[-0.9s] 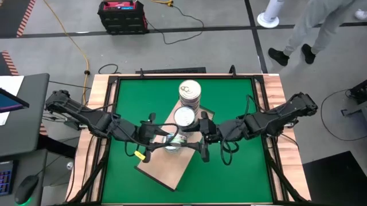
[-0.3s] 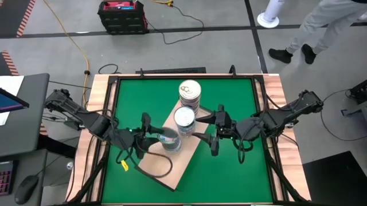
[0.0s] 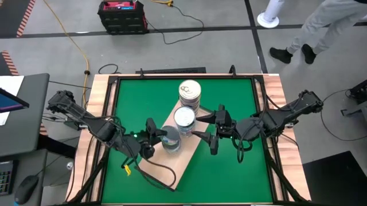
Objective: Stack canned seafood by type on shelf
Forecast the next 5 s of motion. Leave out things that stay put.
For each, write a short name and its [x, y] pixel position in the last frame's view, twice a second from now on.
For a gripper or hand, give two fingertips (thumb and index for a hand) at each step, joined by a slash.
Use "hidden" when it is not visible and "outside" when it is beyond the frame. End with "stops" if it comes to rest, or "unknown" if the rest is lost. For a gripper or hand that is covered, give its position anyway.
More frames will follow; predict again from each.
robot's left gripper: [167, 133]/[165, 138] [169, 139]/[167, 143] [170, 137]/[166, 144] [167, 137]/[163, 145] [166, 140]/[161, 148] [155, 137]/[151, 149] [143, 124]/[140, 135] [137, 114]/[135, 124] [132, 103]/[133, 110] stops
robot's right gripper: [193, 132]/[196, 119] [193, 132]/[196, 119] [193, 132]/[197, 119] [193, 133]/[197, 120] [193, 132]/[197, 119] [196, 131]/[201, 119] [210, 134]/[215, 125] [213, 132]/[215, 128] [219, 124]/[219, 121] [228, 117]/[228, 114] [233, 113]/[233, 111]

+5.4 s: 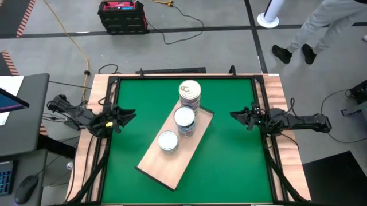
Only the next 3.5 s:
human hand: outside outside outside outside [30, 173]/[41, 173] [28, 176]/[38, 176] [27, 178]/[36, 179] [25, 180]/[34, 181]
robot's left gripper: [136, 110]/[136, 114] [141, 130]/[141, 132] [142, 135]/[142, 136] stops

